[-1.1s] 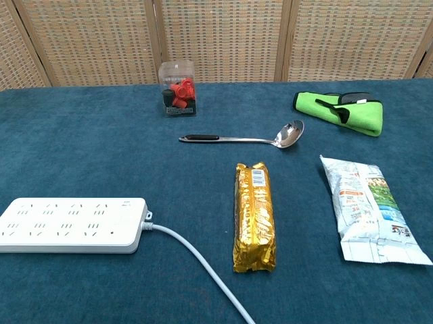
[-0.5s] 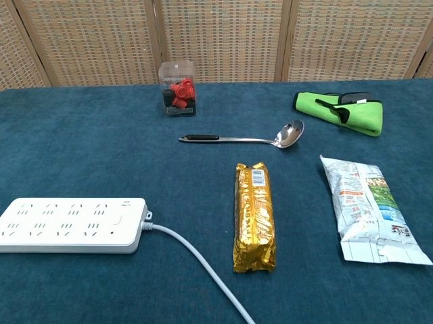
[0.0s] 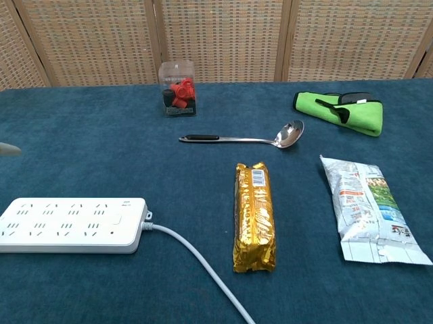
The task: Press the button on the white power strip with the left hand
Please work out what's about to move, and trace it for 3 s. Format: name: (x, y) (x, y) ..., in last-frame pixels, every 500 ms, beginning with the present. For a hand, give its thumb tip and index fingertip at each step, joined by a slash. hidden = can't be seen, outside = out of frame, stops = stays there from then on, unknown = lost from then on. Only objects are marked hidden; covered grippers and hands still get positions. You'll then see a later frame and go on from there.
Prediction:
left robot hand: (0, 177)/(20, 151) (41, 215)/(85, 200) (69, 223)/(114, 213) (77, 229)/(119, 218) (53, 195)/(100, 182) (18, 144)/(72, 127) outside

